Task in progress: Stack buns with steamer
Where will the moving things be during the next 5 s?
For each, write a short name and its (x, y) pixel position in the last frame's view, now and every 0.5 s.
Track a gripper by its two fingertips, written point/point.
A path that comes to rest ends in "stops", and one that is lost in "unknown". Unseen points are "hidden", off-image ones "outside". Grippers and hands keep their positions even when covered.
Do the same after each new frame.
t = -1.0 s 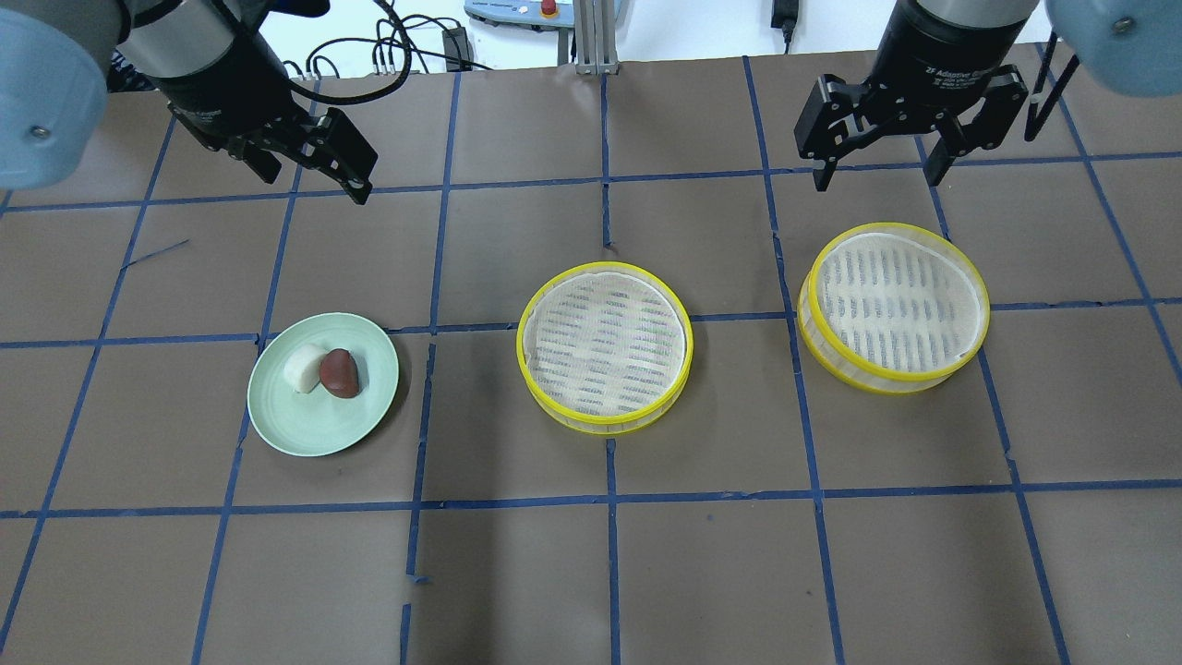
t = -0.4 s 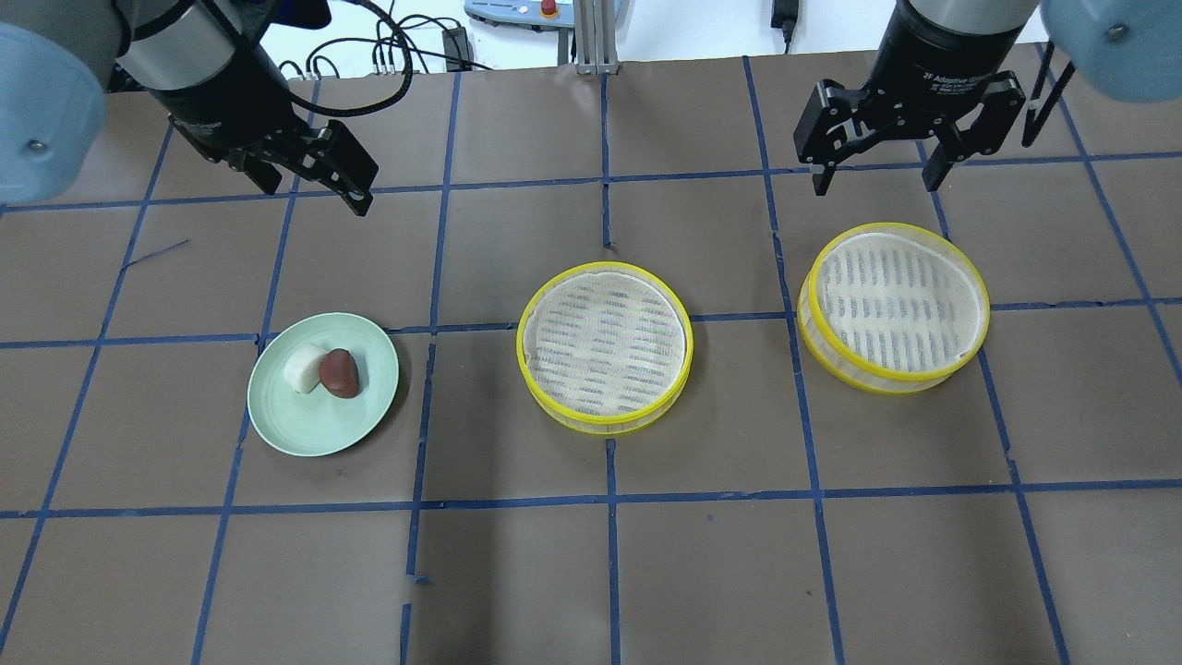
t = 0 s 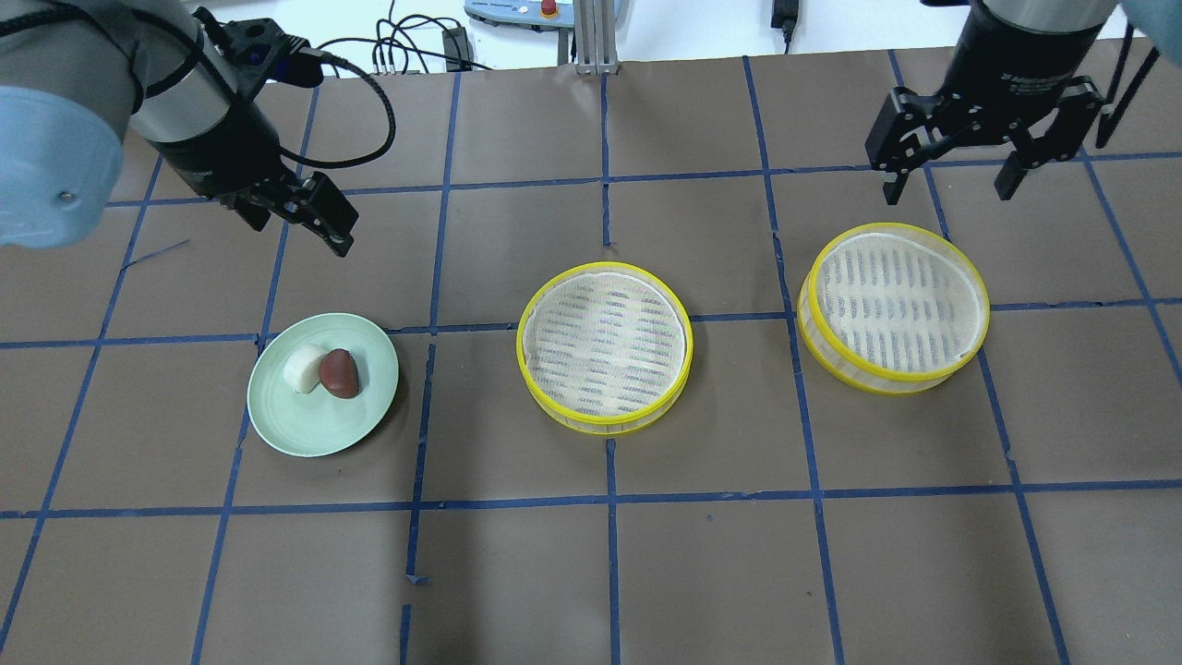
white bun: (303, 368) (303, 368) (303, 368) (302, 368) (295, 371) (293, 366) (305, 338) (390, 306) (522, 289) (569, 300) (582, 320)
yellow-rimmed steamer basket: (894, 307) (894, 307) (894, 307) (894, 307) (894, 307) (902, 302) (922, 284) (937, 272) (928, 276) (924, 279) (823, 271)
robot's left gripper: (264, 231)/(342, 253) (244, 302)/(311, 320) (240, 336)/(303, 350) (257, 357)/(306, 363) (276, 366)/(300, 368) (290, 362)/(294, 362) (279, 339)/(280, 339) (393, 294)/(395, 294) (550, 278)/(552, 277) (568, 305)/(605, 295) (458, 273)/(527, 265)
robot's right gripper: (891, 198)/(995, 194) (995, 210)/(1087, 203) (961, 251)/(1030, 239) (946, 299)/(999, 291) (969, 302)/(986, 301) (977, 295)/(983, 294) (1008, 264)/(1014, 263) (1024, 253)/(1031, 252) (1011, 257)/(1018, 255) (1004, 256)/(1010, 255) (913, 250)/(920, 249)

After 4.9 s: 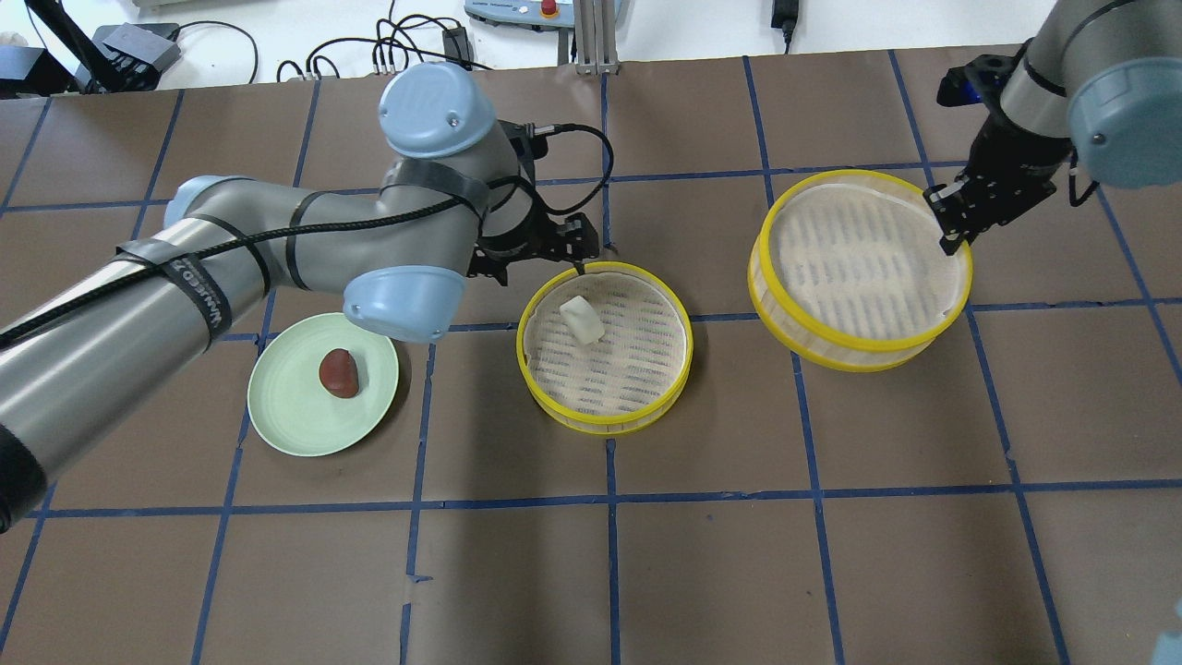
brown bun: (338, 373) (338, 373) (338, 373) (334, 367) (320, 342) (299, 305) (345, 280) (445, 267) (559, 270) (568, 285) (573, 292)
yellow-rimmed steamer basket: (861, 270) (729, 274) (632, 297) (609, 313) (606, 318) (604, 321) stops
robot's left gripper: (509, 285)/(576, 273) (345, 309)/(411, 309) (305, 375)/(366, 373) (326, 383)/(356, 380) (319, 346)/(327, 345) (295, 298)/(304, 297) (326, 270)/(334, 269) (447, 263)/(455, 261) (557, 271)/(574, 264) (541, 284)/(607, 256) (486, 253)/(561, 240)
robot's right gripper: (949, 250)/(956, 249) (805, 259)/(812, 258) (707, 294)/(714, 294) (696, 305)/(702, 305) (693, 309)/(700, 308) (690, 314)/(696, 314) (689, 322)/(697, 321) (669, 308)/(728, 301) (753, 244)/(841, 242) (808, 209)/(907, 210) (808, 205)/(909, 204)

